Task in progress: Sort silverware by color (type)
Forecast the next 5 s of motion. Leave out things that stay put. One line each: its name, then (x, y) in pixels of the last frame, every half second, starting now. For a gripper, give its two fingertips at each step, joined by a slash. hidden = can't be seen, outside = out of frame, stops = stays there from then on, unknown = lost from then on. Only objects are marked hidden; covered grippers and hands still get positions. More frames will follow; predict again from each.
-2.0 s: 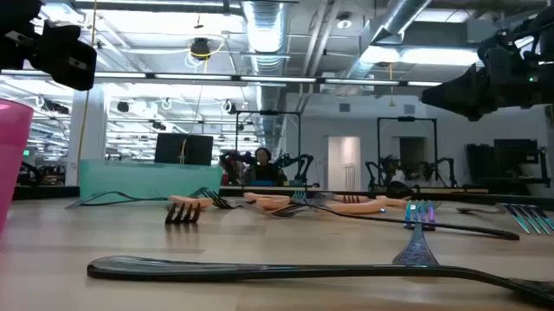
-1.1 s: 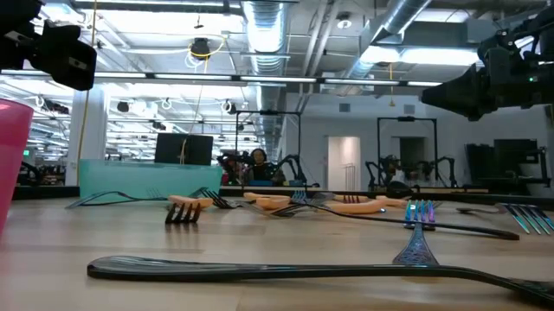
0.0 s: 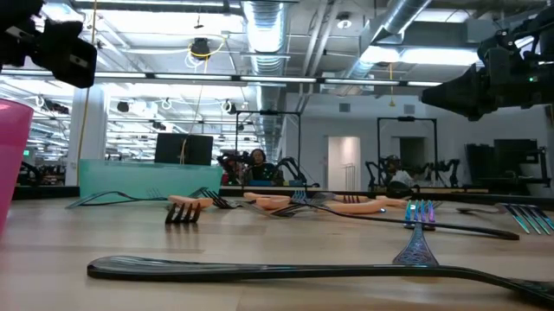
robot's left gripper: (77, 27)/(42, 7) (93, 17)/outside (107, 23)/(86, 3) (128, 35)/(120, 18) (153, 28)/(148, 10) (148, 92)/(156, 83) (137, 150)/(147, 150) (130, 186)/(136, 193) (136, 196)/(141, 201) (132, 204)/(135, 208) (127, 213)/(127, 216)
robot's right gripper: (422, 98)/(422, 103) (422, 98)/(422, 103) (422, 97)/(422, 103) (422, 84)/(422, 97) (426, 88)/(425, 99) (425, 104)/(426, 113) stops

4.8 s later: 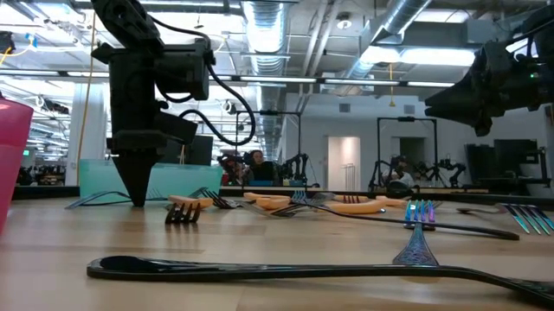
iridescent metal fork: (132, 200) (130, 199) (146, 192) (164, 183) (186, 172) (200, 165) (210, 163) (215, 163) (213, 140) (192, 130) (160, 137)
orange-handled fork: (191, 204) (193, 202) (185, 189) (197, 173) (217, 156) (235, 170) (247, 183) (262, 197) (273, 208) stops
dark metal fork: (223, 203) (225, 203) (235, 200) (250, 204) (253, 205) (253, 206) (252, 206) (246, 205) (241, 205) stops
robot's left gripper: (127, 211)/(128, 216) (126, 214)/(126, 215) (146, 202)/(146, 202) (164, 190)/(164, 190) (180, 180)/(180, 180) (200, 169)/(200, 169) (206, 170)/(206, 170) (211, 169)/(211, 170) (206, 153)/(206, 153) (188, 116)/(188, 116) (158, 142)/(158, 142)

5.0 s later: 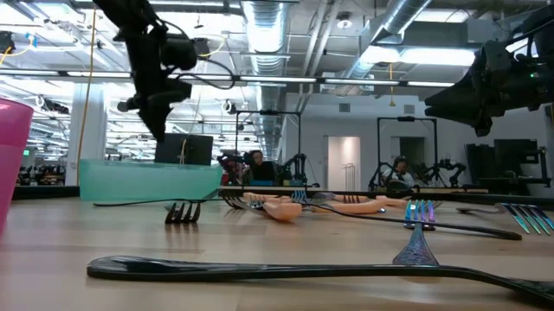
iridescent metal fork: (160, 137) (155, 152) (149, 167) hidden hidden hidden hidden hidden hidden hidden hidden
robot's left gripper: (158, 142)/(158, 142) (147, 164)/(147, 164) (145, 175)/(145, 175) (145, 189)/(145, 189) (148, 189)/(150, 191) (163, 166)/(166, 168) (192, 135)/(191, 131) (219, 116)/(211, 112) (253, 106)/(246, 105) (239, 140)/(231, 141) (244, 157)/(236, 160)

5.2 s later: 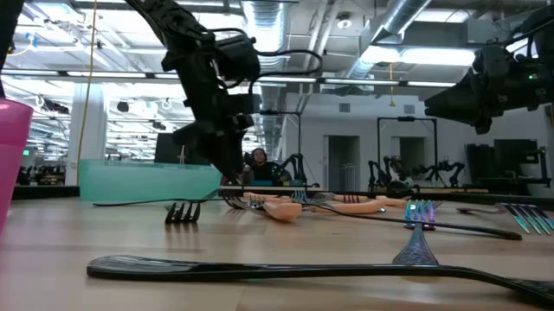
orange-handled fork: (274, 209) (274, 209) (275, 209) (275, 209) (279, 210) (299, 215) stops
black metal fork: (229, 205) (229, 205) (228, 204) (229, 199) (239, 176) (259, 152) (284, 140) hidden hidden hidden hidden
dark metal fork: (241, 205) (241, 205) (242, 205) (243, 205) (236, 201) (207, 203) (212, 205) stops
robot's left gripper: (239, 175)/(231, 180) (235, 188)/(226, 191) (223, 208)/(215, 210) (220, 208)/(220, 208) (235, 173)/(235, 173) (250, 153)/(250, 153) (305, 129)/(305, 129) (383, 21)/(383, 21) outside outside outside

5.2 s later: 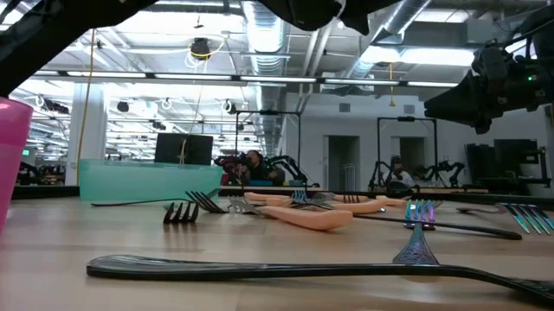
robot's right gripper: (425, 109)/(426, 117) (425, 111)/(426, 118) (423, 120)/(425, 127) stops

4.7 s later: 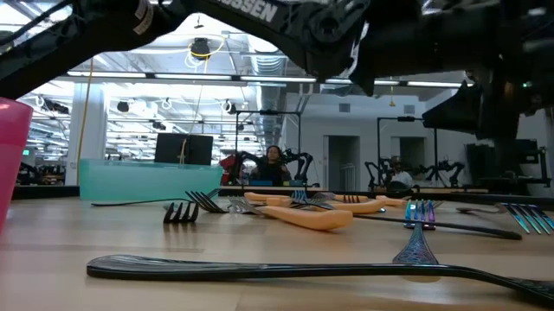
robot's left gripper: outside outside outside (365, 112)/(365, 112) (293, 4)/(293, 4) outside (231, 77)/(231, 77) (297, 117)/(291, 120) (312, 149)/(288, 158) (298, 174)/(269, 183) (296, 181)/(269, 190)
robot's right gripper: (423, 121)/(425, 127) (423, 121)/(425, 127) (423, 121)/(425, 127) (423, 121)/(425, 128) (423, 122)/(425, 128) (423, 122)/(425, 128) (423, 122)/(426, 128) (423, 123)/(426, 128) (423, 128)/(426, 133) (423, 133)/(426, 137) (423, 133)/(426, 138)

